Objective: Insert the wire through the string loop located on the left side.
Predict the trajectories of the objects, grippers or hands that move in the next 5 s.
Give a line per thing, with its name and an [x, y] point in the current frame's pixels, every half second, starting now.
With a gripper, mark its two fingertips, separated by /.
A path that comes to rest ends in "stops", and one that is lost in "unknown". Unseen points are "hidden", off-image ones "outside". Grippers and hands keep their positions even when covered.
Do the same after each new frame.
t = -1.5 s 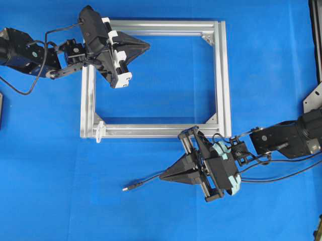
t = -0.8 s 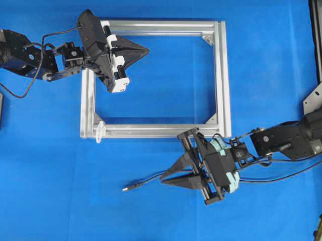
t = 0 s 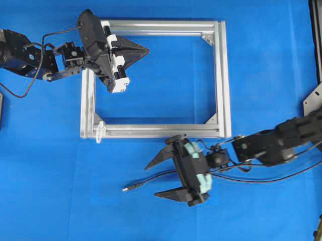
black wire with plug: [222, 177] [223, 178] [223, 180] [223, 179] [223, 179] [223, 179] [223, 179] [223, 179] [223, 179] [222, 163] [219, 145]
robot's right gripper: [157, 199]/[147, 169] [151, 197]/[144, 170] [147, 184]/[147, 183] [147, 185]/[147, 184] [149, 186]/[149, 185] [150, 186]/[150, 185] [150, 186]/[150, 185] [150, 186]/[150, 185] [150, 186]/[150, 185] [149, 155]/[149, 154] [148, 130]/[148, 130]

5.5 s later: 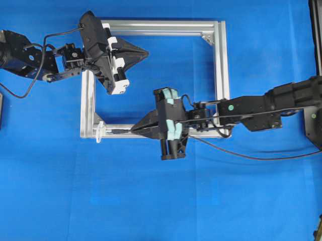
black wire with plug: [211, 145] [210, 146] [209, 146] [209, 146] [209, 146] [206, 149] [197, 151] stops
robot's left gripper: [148, 53]/[149, 55] [148, 53]/[149, 55] [148, 53]/[149, 55] [148, 53]/[149, 55] [148, 53]/[149, 55] [148, 53]/[149, 55] [148, 53]/[149, 55] [146, 54]/[147, 56] [111, 62]/[112, 64] [79, 72]/[79, 75] [74, 101]/[74, 103]
robot's right gripper: [133, 131]/[133, 131] [130, 132]/[130, 131] [130, 132]/[130, 131] [130, 132]/[130, 131] [130, 132]/[130, 131] [124, 132]/[124, 131] [106, 130]/[106, 130] stops

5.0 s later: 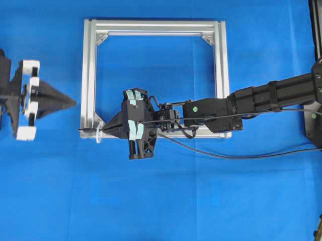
robot's left gripper: [74, 102]/[74, 105] [69, 130]/[69, 132] [74, 115]/[67, 144] [84, 117]/[77, 150] [94, 119]/[89, 150] [94, 119]/[89, 150] [94, 119]/[89, 150] [94, 119]/[90, 150] [93, 124]/[90, 144] [92, 129]/[92, 134] [92, 129]/[92, 134]

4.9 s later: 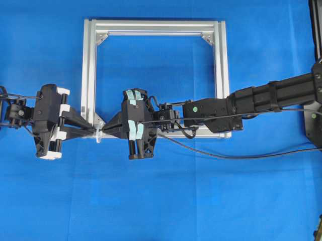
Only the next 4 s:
black wire with plug: [197, 151] [197, 151] [193, 152] [186, 155] [179, 159] [179, 159] [182, 157] [185, 156] [187, 155]
robot's left gripper: [92, 129]/[92, 134] [92, 129]/[92, 134] [87, 128]/[87, 133] [68, 125]/[67, 130] [52, 123]/[51, 128] [53, 125]/[52, 130] [54, 113]/[48, 142] [52, 110]/[45, 140] unknown
robot's right gripper: [103, 131]/[103, 130] [102, 141]/[103, 122] [113, 148]/[114, 116] [115, 148]/[116, 116] [115, 148]/[115, 116] [115, 148]/[115, 116] [115, 148]/[115, 116] [111, 144]/[111, 109] unknown

